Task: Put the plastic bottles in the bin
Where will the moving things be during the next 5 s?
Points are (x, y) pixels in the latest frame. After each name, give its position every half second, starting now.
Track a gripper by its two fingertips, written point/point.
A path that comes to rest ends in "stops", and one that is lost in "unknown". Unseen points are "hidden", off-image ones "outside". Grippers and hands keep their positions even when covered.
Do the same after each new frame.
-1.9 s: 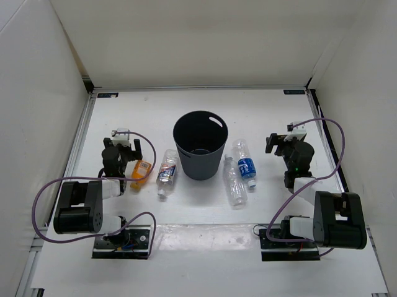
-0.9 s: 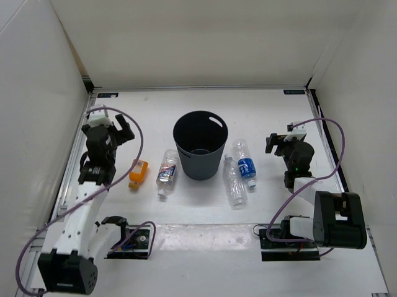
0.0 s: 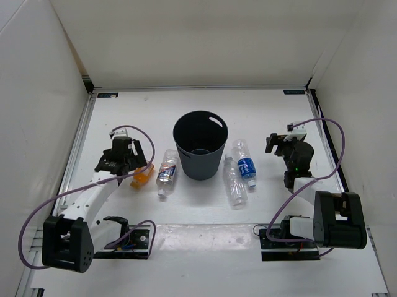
orange juice bottle: (142, 175) (141, 176) (140, 176) (141, 176) (141, 177) (141, 177) (140, 176) (141, 176) (141, 175) (141, 160) (141, 132)
robot's left gripper: (121, 166)/(140, 160) (125, 160)/(145, 157) (128, 158)/(148, 158) (131, 156)/(151, 160) (134, 158)/(153, 164) (136, 162)/(154, 169) (138, 162)/(156, 169) (140, 162)/(154, 168) (139, 162)/(153, 168) (138, 148)/(153, 151) (137, 116)/(154, 118)

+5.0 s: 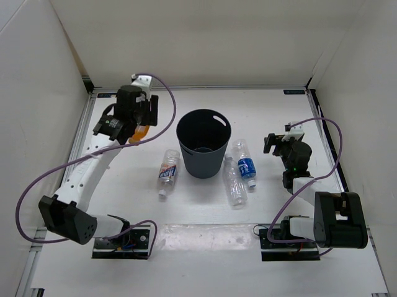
orange juice bottle: (141, 130) (169, 120) (195, 121) (212, 143) hidden hidden hidden hidden hidden hidden hidden
clear bottle with orange-blue label: (168, 173) (168, 173) (167, 173) (167, 173) (167, 173) (167, 173) (167, 173) (165, 173) (165, 171) (154, 142) (158, 95)
robot's left gripper: (137, 112)/(155, 115) (167, 96)/(184, 102) (200, 97)/(216, 108) (202, 99)/(222, 114) (136, 105)/(160, 110) (139, 147)/(157, 144) (152, 161)/(169, 160) (158, 165)/(176, 166) (163, 166)/(177, 166) (144, 146)/(159, 145) (154, 85)/(172, 85)

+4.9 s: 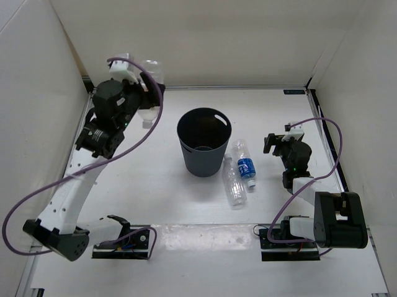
clear bottle with orange-blue label: (150, 93) (201, 102) (208, 106) (207, 145) stops
robot's left gripper: (146, 87)/(164, 86) (199, 95)/(214, 100) (205, 98)/(222, 104) (181, 102)/(202, 110) (132, 155)/(154, 157) (121, 167)/(143, 163) (116, 168)/(138, 162) (113, 170)/(134, 163) stops
robot's right gripper: (266, 137)/(285, 136) (266, 137)/(285, 136) (265, 137)/(284, 136) (265, 137)/(284, 136) (266, 137)/(285, 136) (266, 137)/(285, 136) (269, 137)/(288, 138) (263, 135)/(281, 142) (234, 165)/(253, 168) (227, 175)/(246, 177) (222, 186)/(240, 189)

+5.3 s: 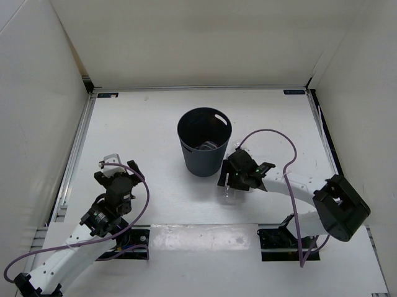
clear unlabelled bottle: (231, 180) (241, 178) (248, 150) (228, 122) (201, 122) (205, 124) stops
clear bottle with blue label: (245, 163) (245, 163) (241, 164) (238, 165) (243, 164) (241, 164) (235, 165) (235, 164) (231, 157) (221, 138) (212, 119)
robot's right gripper: (218, 184)/(233, 187) (230, 191)/(241, 193) (243, 158)/(254, 159) (211, 110)/(228, 108) (194, 112)/(216, 108) (249, 120)/(267, 128) (231, 152)/(248, 159) (227, 163)/(244, 170) (231, 165)/(242, 170) (245, 124)/(258, 127) (201, 121)/(217, 115)

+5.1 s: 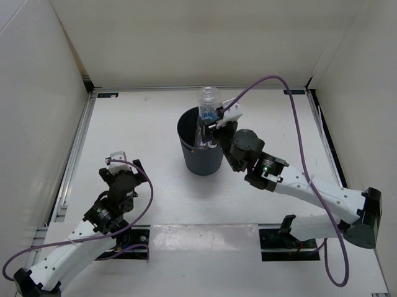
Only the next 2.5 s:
clear bottle with blue label: (210, 116) (203, 118) (197, 122) stops
robot's right gripper: (200, 119)/(215, 113) (196, 119)/(210, 115) (192, 133)/(213, 126) (222, 105)/(247, 105) (260, 152)/(283, 154) (286, 160)/(308, 170)

